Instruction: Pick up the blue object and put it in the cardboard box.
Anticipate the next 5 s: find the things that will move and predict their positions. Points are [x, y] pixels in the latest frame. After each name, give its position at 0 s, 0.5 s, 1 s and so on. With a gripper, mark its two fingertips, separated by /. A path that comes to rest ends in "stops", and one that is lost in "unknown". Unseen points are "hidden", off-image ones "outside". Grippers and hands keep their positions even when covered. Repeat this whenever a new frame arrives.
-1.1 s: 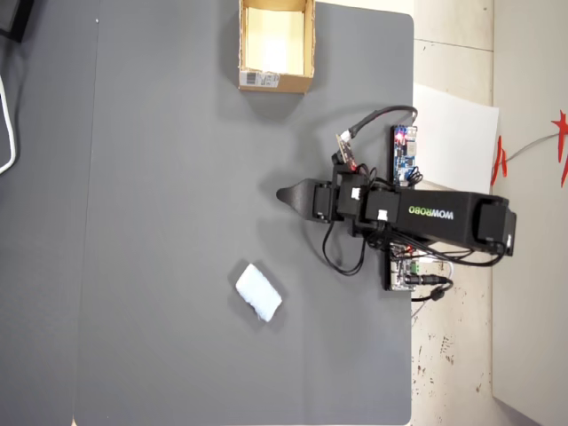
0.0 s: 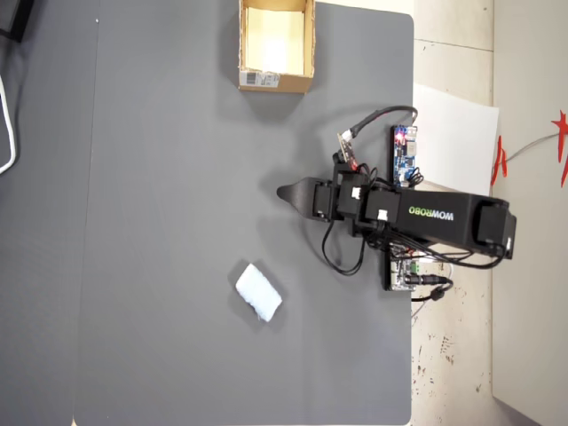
light blue yarn spool: [259, 292] [259, 292] [259, 292] [259, 292] [259, 292] [258, 293] [257, 294] [262, 271] [269, 242] [275, 193] [280, 116]
black robot gripper: [277, 192]/[282, 193] [277, 192]/[282, 193] [277, 192]/[282, 193] [275, 233]/[283, 231] [286, 280]/[294, 259] [271, 299]/[284, 272] [247, 311]/[269, 283] [249, 284]/[272, 265] [258, 247]/[278, 240] [268, 188]/[283, 196] [278, 93]/[285, 125]

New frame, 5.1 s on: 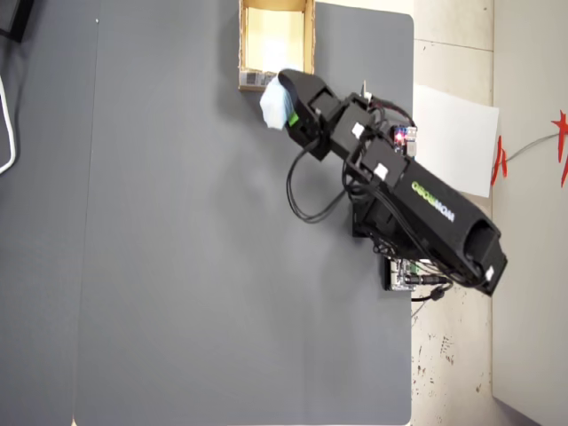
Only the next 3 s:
light blue yarn spool: [280, 100] [277, 43] [264, 25] stops
black robot gripper: [280, 75]/[285, 111] [281, 16]/[280, 55] [275, 14]/[276, 58] [252, 85]/[260, 109] [256, 185]/[265, 188] [268, 198]/[275, 199] [275, 205]/[280, 206]

